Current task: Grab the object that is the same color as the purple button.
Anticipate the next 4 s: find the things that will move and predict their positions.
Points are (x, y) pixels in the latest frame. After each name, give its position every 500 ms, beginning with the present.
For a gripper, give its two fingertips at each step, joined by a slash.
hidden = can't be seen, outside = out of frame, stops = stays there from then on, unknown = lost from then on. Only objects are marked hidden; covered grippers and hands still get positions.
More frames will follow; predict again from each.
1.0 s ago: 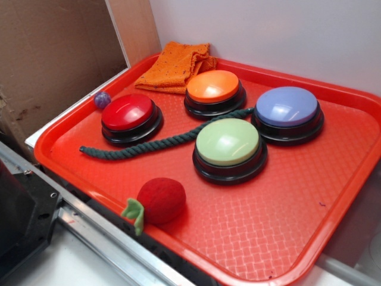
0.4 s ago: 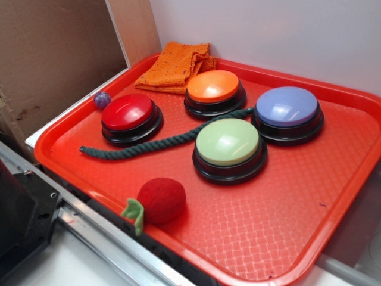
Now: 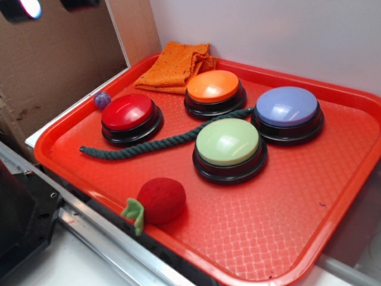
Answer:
small purple ball: (102, 100) (102, 100) (102, 100) (102, 100) (102, 100) (101, 97) (97, 81) (115, 45) (111, 8)
robot's right gripper: (37, 17)/(85, 7) (67, 55)/(111, 33) (75, 84)/(108, 60) (83, 96)/(112, 74) (87, 108)/(116, 86) (96, 109)/(117, 93) (91, 92)/(112, 79) (105, 54)/(134, 47) (105, 19)/(135, 12)

